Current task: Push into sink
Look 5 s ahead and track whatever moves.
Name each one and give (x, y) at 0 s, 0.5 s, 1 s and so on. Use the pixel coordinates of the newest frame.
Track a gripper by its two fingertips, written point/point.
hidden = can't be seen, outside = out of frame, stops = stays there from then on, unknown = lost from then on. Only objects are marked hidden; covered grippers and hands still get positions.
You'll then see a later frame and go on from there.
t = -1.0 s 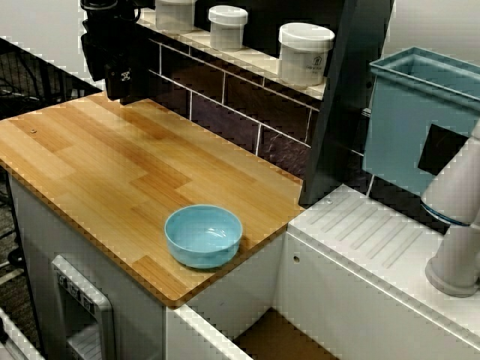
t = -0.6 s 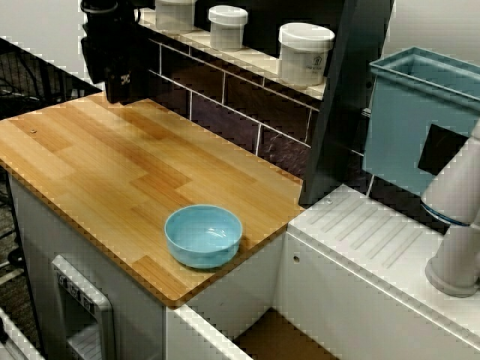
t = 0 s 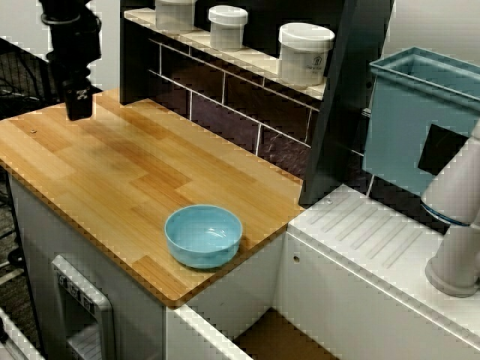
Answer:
light blue bowl: (203, 236) (203, 236) (203, 236) (203, 236) (203, 236) (203, 236) (203, 236) (203, 236) (205, 235) (213, 234) (237, 236)
black robot gripper: (80, 119)/(66, 98) (86, 148)/(69, 123) (104, 152)/(88, 128) (115, 168)/(101, 141) (125, 184)/(114, 155) (130, 192)/(126, 163) (116, 208)/(132, 178) (124, 229)/(141, 196) (141, 240)/(157, 205) (159, 248)/(175, 212) (184, 254)/(199, 218)

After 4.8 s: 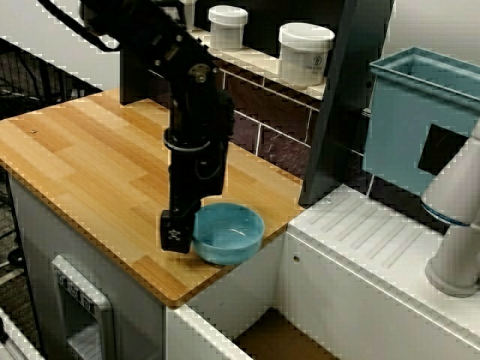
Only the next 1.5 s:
light blue bowl: (227, 233) (251, 239) (293, 314) (313, 353)
black robot gripper: (175, 251)/(191, 215) (196, 258)/(211, 221) (206, 270)/(224, 232) (209, 268)/(227, 229)

